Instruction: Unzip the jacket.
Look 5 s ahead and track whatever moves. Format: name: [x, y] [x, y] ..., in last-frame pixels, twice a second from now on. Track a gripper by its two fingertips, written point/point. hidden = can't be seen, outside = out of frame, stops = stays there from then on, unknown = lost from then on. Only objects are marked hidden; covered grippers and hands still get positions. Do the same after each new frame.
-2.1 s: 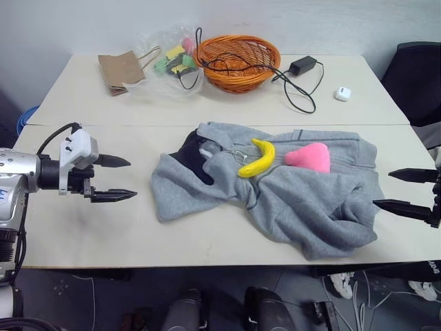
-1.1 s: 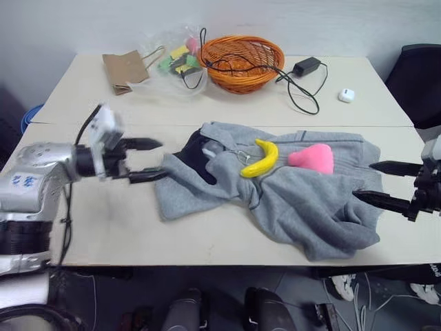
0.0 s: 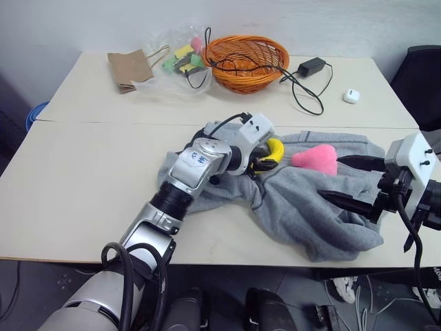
yellow banana: [270, 156] [256, 117] [78, 151] [67, 169] [62, 179] stops
pink plush zipper charm: [317, 160] [314, 159] [318, 161] [317, 161] [313, 160] [312, 159] [312, 159] [311, 162] [312, 167] [312, 172] [312, 175]
gray hooded jacket: [282, 186] [279, 185] [284, 187] [281, 186] [278, 186] [278, 185] [279, 185] [277, 188] [276, 194] [275, 201] [274, 205]
left gripper: [270, 151]/[278, 163] [253, 121]/[258, 126] [78, 152]/[88, 154] [93, 149]/[109, 161] [123, 132]/[143, 158] [171, 174]/[178, 203] [179, 191]/[183, 208] [176, 200]/[178, 210] [171, 194]/[170, 214] [166, 188]/[161, 217] [186, 197]/[177, 228]
right gripper: [336, 159]/[317, 192] [331, 150]/[311, 182] [278, 160]/[274, 201] [299, 174]/[295, 214] [336, 180]/[328, 216] [342, 198]/[333, 232] [332, 218]/[324, 253] [327, 235]/[322, 262] [348, 232]/[342, 263] [369, 229]/[363, 264] [383, 229]/[377, 263]

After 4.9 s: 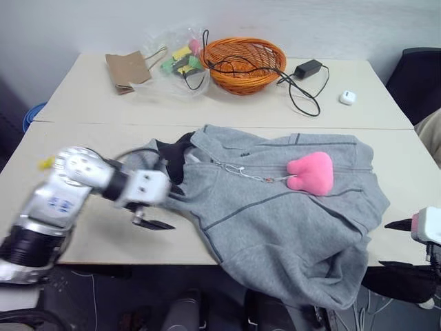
yellow banana: [61, 181] [61, 181] [61, 181] [61, 181] [61, 181] [61, 181] [61, 181] [61, 181] [61, 181] [60, 191] [59, 194]
pink plush zipper charm: [312, 174] [311, 181] [310, 188] [308, 196] [307, 198] [303, 197] [298, 197] [309, 194] [367, 182] hidden hidden
gray hooded jacket: [274, 205] [273, 207] [271, 209] [269, 211] [268, 212] [266, 212] [266, 212] [266, 212] [267, 212] [271, 213] [274, 213]
left gripper: [185, 194]/[176, 228] [188, 205]/[184, 226] [191, 216]/[191, 224] [185, 215]/[182, 232] [180, 201]/[170, 236] [212, 167]/[205, 201] [217, 167]/[209, 197] [221, 180]/[214, 202] [217, 181]/[215, 194] [211, 183]/[209, 194] [210, 184]/[209, 195]
right gripper: [385, 226]/[378, 262] [376, 241]/[372, 265] [367, 256]/[366, 268] [360, 245]/[360, 266] [358, 207]/[355, 251] [318, 181]/[316, 214] [307, 190]/[308, 205] [321, 191]/[321, 201] [385, 179]/[383, 190] outside outside

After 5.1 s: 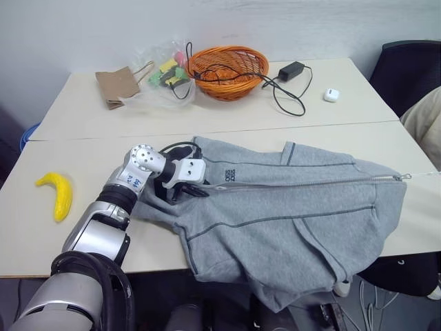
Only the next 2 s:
pink plush zipper charm: hidden hidden hidden [365, 185] [338, 199]
left gripper: [210, 184]/[209, 195] [210, 184]/[209, 195] [210, 185]/[210, 197] [201, 182]/[201, 201] [187, 175]/[186, 205]
right gripper: outside outside outside [392, 173]/[385, 186] [391, 163]/[371, 186]

